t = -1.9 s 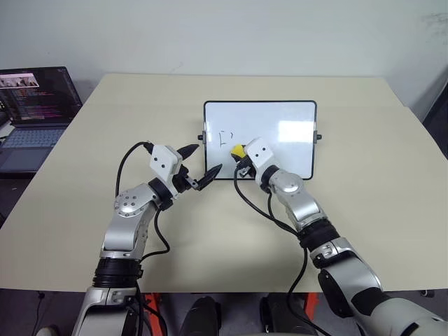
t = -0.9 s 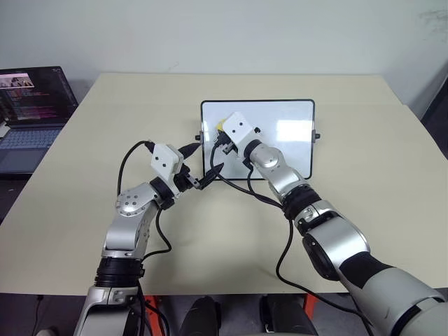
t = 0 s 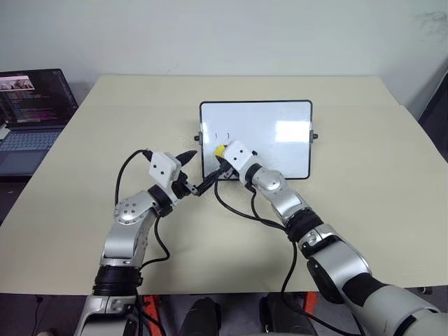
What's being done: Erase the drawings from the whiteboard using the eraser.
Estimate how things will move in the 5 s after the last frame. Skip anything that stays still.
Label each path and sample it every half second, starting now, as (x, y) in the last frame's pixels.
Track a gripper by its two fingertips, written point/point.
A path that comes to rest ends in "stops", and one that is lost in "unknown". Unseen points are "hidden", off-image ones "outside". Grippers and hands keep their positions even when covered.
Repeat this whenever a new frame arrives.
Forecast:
yellow eraser: (223, 153) (223, 146) (223, 139) (226, 133) (219, 136) (215, 138) (226, 136) (237, 133) (236, 130) (232, 120) (226, 133)
right gripper: (216, 156)/(230, 147) (216, 149)/(230, 140) (216, 141)/(230, 132) (219, 135)/(233, 127) (212, 138)/(226, 130) (207, 141)/(221, 132) (218, 139)/(232, 130) (229, 136)/(243, 127) (228, 133)/(242, 124) (225, 122)/(239, 113) (218, 135)/(233, 127)

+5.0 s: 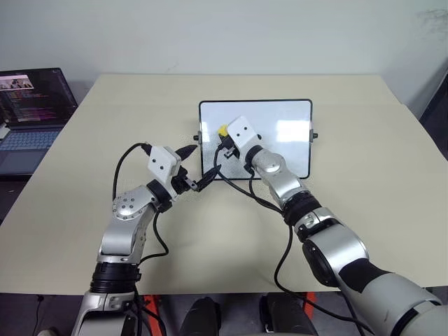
yellow eraser: (226, 133) (236, 148) (257, 150) (282, 155) (310, 169) (338, 184) (334, 183) stops
left gripper: (197, 145)/(221, 165) (197, 146)/(221, 165) (199, 142)/(223, 161) (211, 150)/(234, 168) (222, 166)/(240, 188) (232, 183)/(245, 209) (230, 185)/(243, 211) (227, 187)/(242, 211) (227, 188)/(241, 211) (227, 185)/(242, 209) (207, 169)/(228, 186)
right gripper: (218, 135)/(233, 127) (228, 149)/(243, 141) (249, 152)/(264, 144) (272, 155)/(289, 148) (301, 167)/(317, 162) (329, 179)/(345, 176) (325, 178)/(341, 174) (323, 176)/(339, 174) (323, 176)/(339, 174) (315, 175)/(349, 171) (321, 170)/(357, 168)

